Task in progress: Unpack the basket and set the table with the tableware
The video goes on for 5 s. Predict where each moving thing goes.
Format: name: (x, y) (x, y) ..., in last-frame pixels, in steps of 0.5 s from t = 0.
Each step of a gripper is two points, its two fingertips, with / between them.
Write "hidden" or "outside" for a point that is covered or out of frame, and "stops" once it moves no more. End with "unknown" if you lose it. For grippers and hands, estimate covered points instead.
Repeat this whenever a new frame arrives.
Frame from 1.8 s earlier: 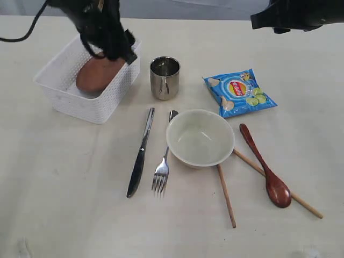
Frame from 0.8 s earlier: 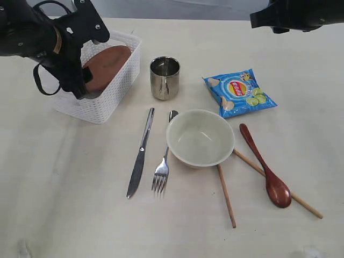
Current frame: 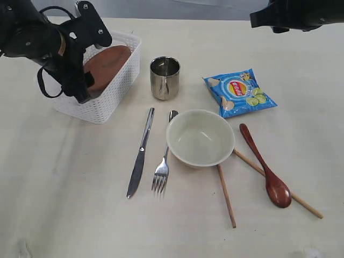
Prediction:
brown wooden plate: (103, 70) (103, 75) (106, 73) (109, 70) (119, 59) (156, 13) (174, 3) (183, 3) (190, 5) (207, 17) (219, 45)
blue bag of chips: (239, 93) (239, 93) (239, 93) (239, 93) (239, 93) (239, 93) (239, 93) (240, 92) (243, 87) (252, 76) (273, 58)
white plastic basket: (89, 76) (87, 83) (90, 79) (93, 75) (95, 71) stops
robot's left gripper: (68, 53)/(85, 84) (86, 67)/(97, 99) (92, 71)/(102, 102) (104, 66)/(112, 89) (105, 73)/(105, 75) (130, 23)/(131, 26) (167, 27)/(167, 30) (168, 24)/(168, 28) (170, 25)/(171, 28) (193, 36)/(193, 39) (208, 62)/(208, 65)
robot's right gripper: (264, 18)/(290, 11) (264, 17)/(290, 10) (264, 17)/(290, 10) (264, 17)/(290, 10) (263, 16)/(289, 9) (266, 18)/(292, 11) (244, 79)/(270, 74) (243, 85)/(261, 82) (252, 84)/(252, 84) (261, 58)/(261, 58) (302, 31)/(302, 31)

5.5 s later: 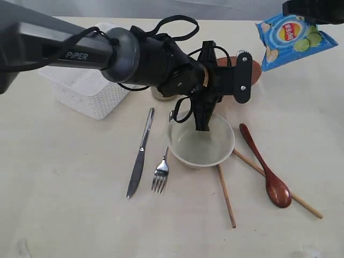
brown wooden plate: (231, 74) (228, 78) (225, 82) (221, 85) (217, 85) stops
blue bag of chips: (294, 40) (295, 38) (297, 36) (297, 36) (283, 40) (258, 54) (231, 71) (220, 77) stops
robot's left gripper: (218, 90)/(218, 93) (212, 95)/(212, 97) (211, 96)/(211, 98) (211, 93)/(209, 103) (214, 81)/(211, 100) (204, 71)/(202, 91) (186, 56)/(187, 78) (146, 24)/(146, 24) (115, 9)/(115, 9) outside outside
robot's right gripper: (308, 17)/(308, 17) (311, 11)/(311, 11) (311, 11)/(311, 11) (311, 12)/(311, 12) (304, 13)/(304, 13) (263, 32)/(263, 32) (232, 63)/(241, 62) (233, 59)/(234, 59) (220, 77)/(220, 77) (222, 48)/(222, 48) (224, 93)/(224, 93)

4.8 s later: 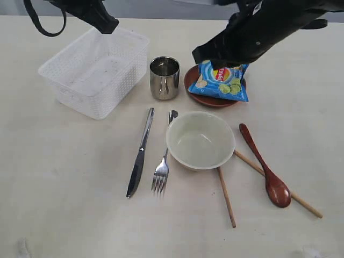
dark red wooden spoon: (267, 168) (267, 168) (267, 168) (267, 168) (267, 168) (267, 168) (266, 168) (264, 168) (271, 164) (282, 136) (274, 145)
robot's right gripper: (215, 64)/(216, 64) (246, 120)/(256, 116) (261, 162)/(277, 156) (255, 160)/(271, 155) (256, 167)/(272, 162) (262, 161)/(269, 159) (256, 157)/(267, 154) (256, 162)/(265, 160) (265, 155)/(269, 154) (275, 128)/(280, 128) (270, 138)/(274, 138)

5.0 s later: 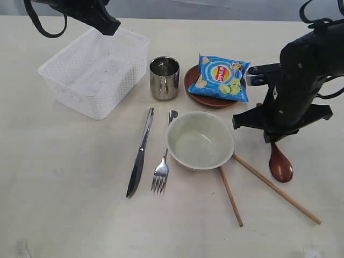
wooden chopstick: (271, 184) (271, 184) (271, 184) (271, 184) (271, 173) (271, 162) (250, 153) (198, 146) (192, 148) stops
robot's right gripper: (270, 138)/(274, 138) (255, 137)/(278, 135) (262, 157)/(279, 149) (243, 169)/(255, 156) (247, 171)/(250, 168) (260, 168)/(263, 166) (226, 123)/(230, 123) (187, 123)/(191, 123) (189, 121)/(193, 121) (190, 128)/(194, 128) (190, 127)/(194, 127)

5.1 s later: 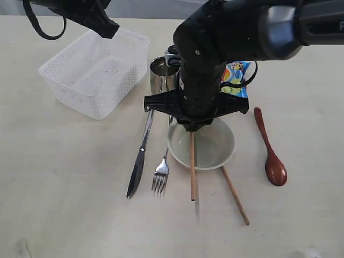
wooden chopstick: (226, 175) (226, 175) (226, 175) (226, 175) (230, 173) (241, 167) (236, 112) (220, 109) (205, 121) (203, 126) (204, 122)
robot's right gripper: (189, 127)/(195, 127) (184, 116)/(209, 116) (237, 166)/(265, 161) (235, 205)/(259, 199) (240, 205)/(245, 204) (246, 203)/(249, 203) (248, 155)/(252, 155) (222, 155)/(225, 155) (206, 158)/(209, 158) (204, 162)/(207, 162) (206, 158)/(209, 158)

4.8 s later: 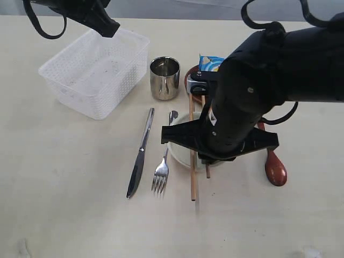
wooden chopstick: (192, 145) (192, 145) (192, 145) (192, 145) (192, 145) (195, 146) (201, 149) (201, 150) (201, 150) hidden hidden
wooden chopstick: (205, 123) (203, 122) (197, 122) (197, 122) (197, 122) (200, 123) (204, 126) (205, 126) (205, 126) hidden hidden
robot's right gripper: (206, 159)/(209, 159) (206, 157)/(209, 157) (193, 155)/(220, 156) (175, 126)/(202, 127) (183, 128)/(209, 127) (185, 132)/(205, 131) (202, 138)/(211, 138) (192, 136)/(213, 137) (195, 111)/(214, 108) (188, 193)/(188, 193) (203, 223)/(203, 223)

